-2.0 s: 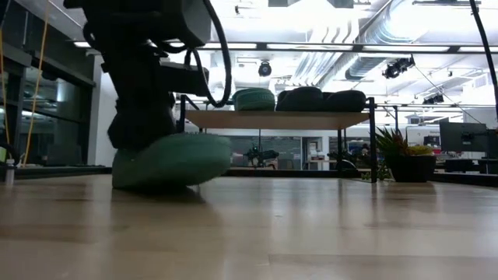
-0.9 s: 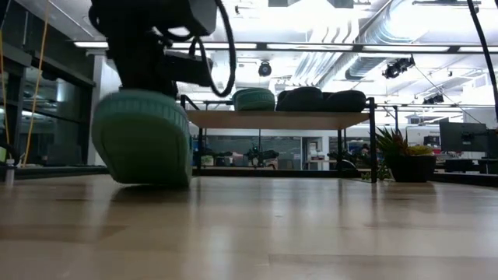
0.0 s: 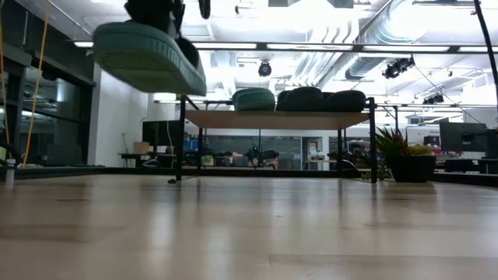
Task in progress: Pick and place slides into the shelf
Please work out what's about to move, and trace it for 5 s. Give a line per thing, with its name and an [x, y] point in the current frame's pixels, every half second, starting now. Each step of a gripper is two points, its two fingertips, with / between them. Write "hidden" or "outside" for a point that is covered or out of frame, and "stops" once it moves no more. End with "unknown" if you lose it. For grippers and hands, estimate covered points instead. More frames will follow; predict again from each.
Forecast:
green slide sandal: [151, 59] [185, 19] [199, 11] [217, 26] [216, 47] [215, 67] [214, 75] [214, 76] [213, 79] [211, 82] [209, 87]
robot's left gripper: [181, 65]/[181, 66] [202, 23]/[202, 24] [209, 13]/[209, 14] [225, 32]/[225, 33] [224, 60]/[224, 60] [218, 78]/[218, 78] [216, 77]/[216, 78] [216, 77]/[217, 78] [217, 87]/[217, 87] [212, 87]/[212, 88] [205, 92]/[206, 92]

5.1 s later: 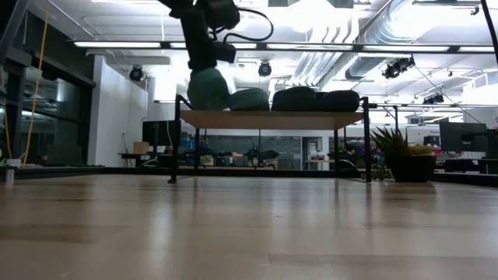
green slide sandal: [209, 90] [208, 96] [209, 96] [202, 87] [189, 93] [170, 129] [164, 139] [159, 149] [154, 156] stops
robot's left gripper: [204, 96]/[204, 97] [203, 105]/[203, 105] [204, 102]/[205, 108] [199, 74]/[201, 84] [201, 66]/[205, 74] [189, 61]/[194, 66] [162, 90]/[164, 91] [134, 93]/[132, 89] [137, 97]/[136, 95] [140, 120]/[142, 125] [141, 132]/[144, 138]
robot's right gripper: outside outside outside outside [284, 18]/[284, 18] [273, 51]/[273, 51] [269, 45]/[269, 45] [260, 40]/[260, 40] [253, 35]/[253, 35] stops

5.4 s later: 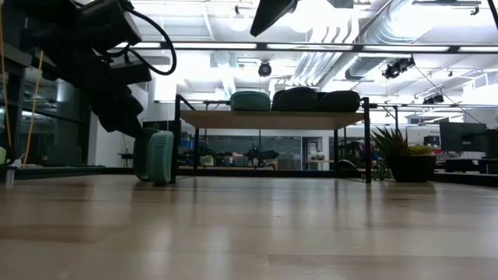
green slide sandal: [154, 156] [150, 156] [146, 155] [145, 145] [146, 122] [149, 94] [162, 69] [179, 60] [199, 67] [197, 78] [196, 82]
robot's left gripper: [141, 132]/[145, 139] [145, 134]/[150, 139] [147, 135]/[150, 139] [148, 137]/[148, 138] [150, 118]/[150, 118] [149, 80]/[149, 80] [159, 43]/[159, 43] [177, 42]/[177, 42] [202, 48]/[202, 48] [201, 61]/[201, 61] [198, 66]/[198, 66]
robot's right gripper: [252, 34]/[252, 34] [252, 33]/[252, 33] [249, 31]/[249, 31] [249, 31]/[249, 31] [250, 32]/[250, 32] [249, 31]/[249, 31] [247, 30]/[247, 30] [247, 30]/[247, 30] [265, 36]/[265, 36] [306, 33]/[306, 33] [320, 30]/[320, 30]

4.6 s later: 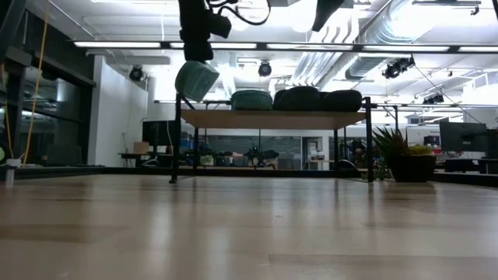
green slide sandal: [196, 81] [196, 83] [196, 84] [194, 88] [196, 93] stops
wooden shelf with black frame: [272, 134] [269, 133] [265, 133] [260, 133] stops
robot's left gripper: [197, 64]/[197, 64] [197, 66]/[197, 66] [201, 70]/[201, 70] [203, 75]/[203, 76] [204, 74]/[203, 79] [206, 56]/[207, 65] [213, 9]/[218, 10] outside outside stops
robot's right gripper: [314, 33]/[314, 33] [320, 30]/[320, 30] [318, 29]/[318, 29] [317, 28]/[317, 28] [317, 28]/[317, 28] [317, 28]/[317, 28] [296, 31]/[296, 31] [245, 42]/[245, 42] [227, 44]/[227, 44] [216, 70]/[216, 70] [210, 86]/[210, 86]

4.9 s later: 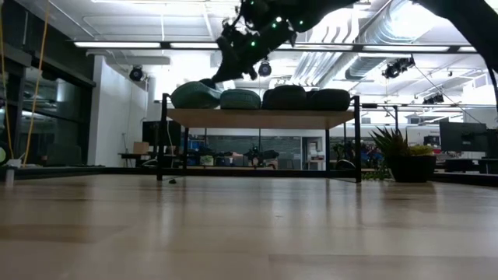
robot's right gripper: [211, 78]/[211, 78] [218, 92]/[218, 92] [209, 65]/[209, 65] [202, 94]/[202, 94] [205, 86]/[205, 86] [200, 33]/[200, 33] outside [194, 2]/[194, 2] outside outside outside

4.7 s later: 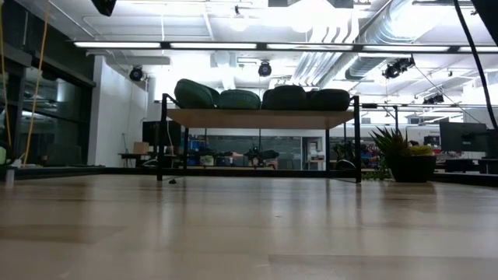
robot's left gripper: outside outside [127, 6]/[127, 5] [104, 10]/[103, 10] [112, 17]/[112, 17] [115, 20]/[115, 20] [130, 43]/[130, 43] [131, 41]/[131, 41] [133, 58]/[133, 58] [133, 66]/[133, 66] [134, 65]/[134, 65]
robot's right gripper: outside outside outside outside outside outside outside outside outside outside [407, 7]/[407, 7]

